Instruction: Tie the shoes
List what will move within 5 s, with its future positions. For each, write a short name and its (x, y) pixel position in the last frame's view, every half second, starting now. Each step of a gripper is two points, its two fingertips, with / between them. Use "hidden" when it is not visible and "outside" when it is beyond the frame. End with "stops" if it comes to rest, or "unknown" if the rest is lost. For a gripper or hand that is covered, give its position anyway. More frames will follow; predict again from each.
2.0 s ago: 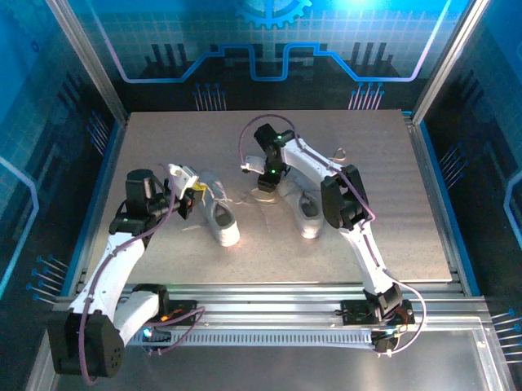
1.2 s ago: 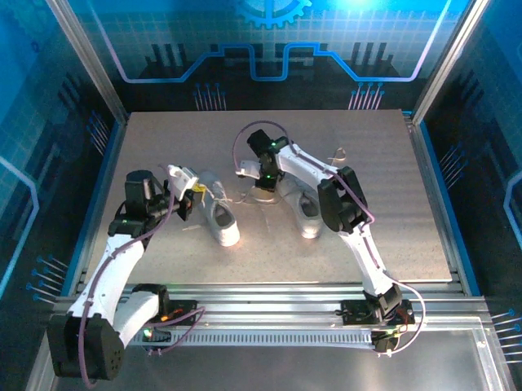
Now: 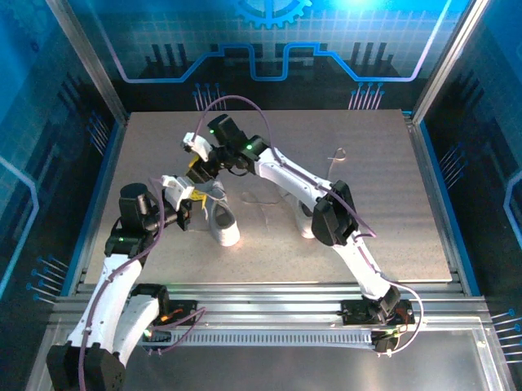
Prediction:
white shoelace: (206, 198) (205, 201) (204, 200) (204, 199) (204, 200) (203, 202) (203, 203) (201, 199) (213, 198) (226, 204) (228, 210)
robot's left gripper: (205, 195)/(205, 195) (206, 192)/(206, 192) (207, 187)/(207, 187) (206, 183)/(207, 183) (189, 177)/(201, 180) (177, 203)/(187, 200) (184, 216)/(194, 214) (176, 203)/(176, 202) (214, 215)/(215, 215) (263, 213)/(269, 216) (201, 186)/(215, 187)
robot's right gripper: (187, 176)/(191, 168) (226, 182)/(231, 171) (208, 202)/(212, 185) (204, 195)/(205, 187) (205, 189)/(205, 189) (210, 194)/(210, 194) (210, 194)/(210, 194) (210, 192)/(210, 192) (209, 185)/(209, 185) (213, 186)/(213, 186) (217, 193)/(217, 193)

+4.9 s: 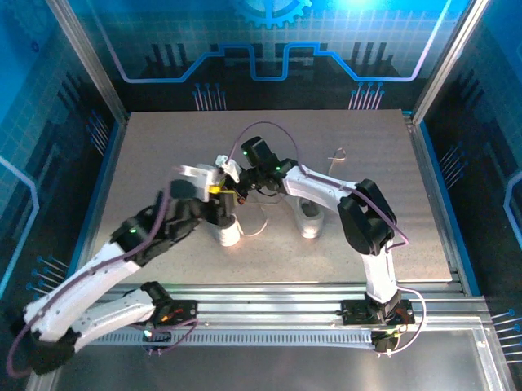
robot's left gripper: (219, 190)/(233, 194) (199, 189)/(210, 186) (207, 182)/(215, 180) (207, 180)/(208, 180) (205, 179)/(205, 179) (204, 179)/(204, 179) (203, 179)/(203, 179) (201, 180)/(201, 180) (196, 185)/(196, 185) (196, 191)/(196, 191) (193, 192)/(194, 192)
robot's right gripper: (217, 193)/(217, 193) (214, 189)/(214, 189) (212, 190)/(212, 190) (212, 199)/(214, 188) (221, 208)/(223, 201) (224, 212)/(224, 212) (228, 210)/(228, 210) (237, 226)/(237, 226) (242, 230)/(242, 230) (242, 223)/(245, 214) (222, 190)/(227, 184)

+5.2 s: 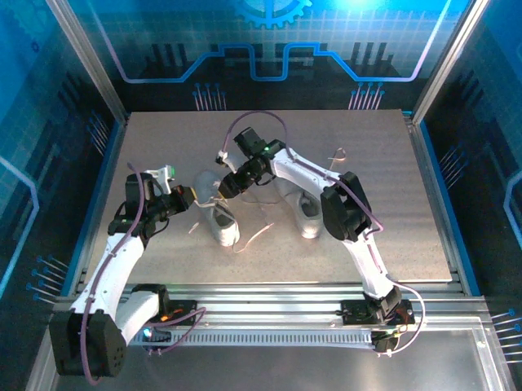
robot's left gripper: (193, 192)/(193, 192) (193, 193)/(193, 193) (192, 194)/(192, 194) (189, 195)/(189, 195) (181, 197)/(181, 197) (177, 196)/(187, 195) (207, 193)/(211, 201) (219, 204)/(221, 214) (218, 206)/(218, 206) (217, 201)/(218, 210) (220, 205)/(220, 214)

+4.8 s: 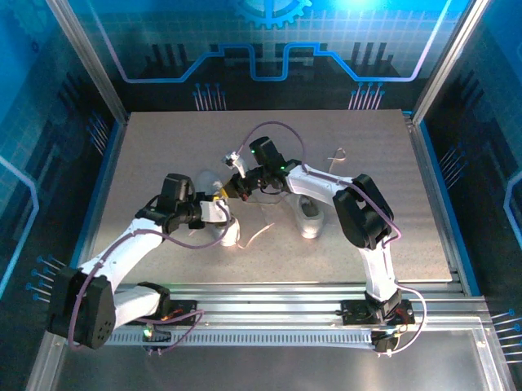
robot's left gripper: (219, 203)/(219, 213) (221, 206)/(221, 206) (214, 195)/(214, 195) (212, 191)/(215, 199) (214, 189)/(217, 197) (216, 195)/(217, 198) (216, 195)/(217, 195) stops
robot's right gripper: (221, 192)/(221, 192) (222, 192)/(222, 192) (221, 191)/(221, 191) (221, 193)/(221, 193) (221, 194)/(221, 194) (221, 194)/(221, 194) (222, 197)/(222, 197) (221, 199)/(221, 198) (229, 185)/(231, 184) (223, 190)/(224, 189) (221, 195)/(222, 194)

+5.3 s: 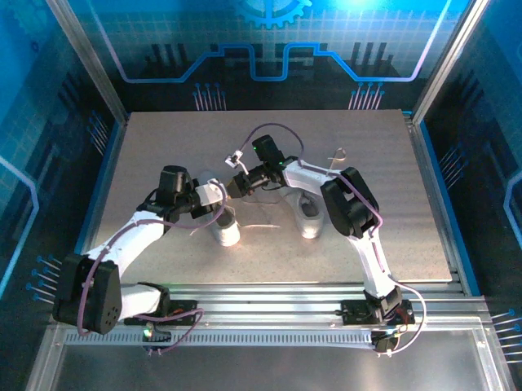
robot's left gripper: (216, 193)/(216, 193) (216, 193)/(216, 193) (216, 194)/(216, 194) (216, 193)/(217, 195) (205, 185)/(210, 196) (190, 195)/(197, 206) (195, 205)/(200, 216) (198, 203)/(198, 203) (191, 198)/(191, 198) (224, 224)/(224, 224) (235, 214)/(240, 224)
robot's right gripper: (221, 196)/(222, 195) (220, 197)/(220, 196) (220, 197)/(220, 197) (223, 194)/(223, 194) (225, 194)/(225, 194) (224, 195)/(224, 195) (226, 193)/(226, 193) (226, 189)/(226, 189) (224, 182)/(224, 182) (206, 178)/(206, 178) (200, 179)/(200, 177)

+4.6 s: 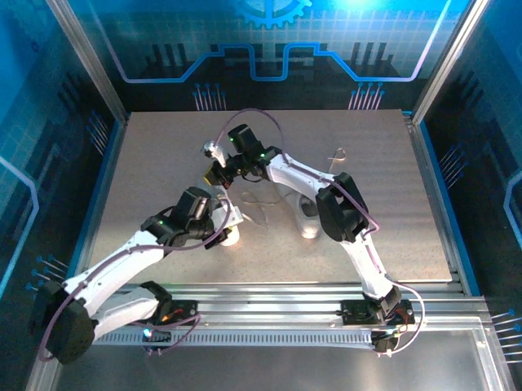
robot's left gripper: (230, 227)/(230, 227) (229, 210)/(237, 223) (185, 187)/(203, 195) (182, 185)/(197, 190) (172, 185)/(187, 195) (185, 187)/(193, 201) (202, 186)/(206, 201) (201, 187)/(204, 204) (206, 199)/(207, 202) (196, 191)/(196, 191) (190, 198)/(190, 198)
robot's right gripper: (204, 179)/(204, 179) (199, 180)/(201, 176) (226, 172)/(233, 163) (244, 222)/(248, 211) (235, 219)/(237, 211) (239, 212)/(239, 211) (239, 210)/(239, 209) (240, 210)/(241, 209) (240, 208)/(240, 207) (240, 201)/(240, 201) (242, 196)/(242, 196)

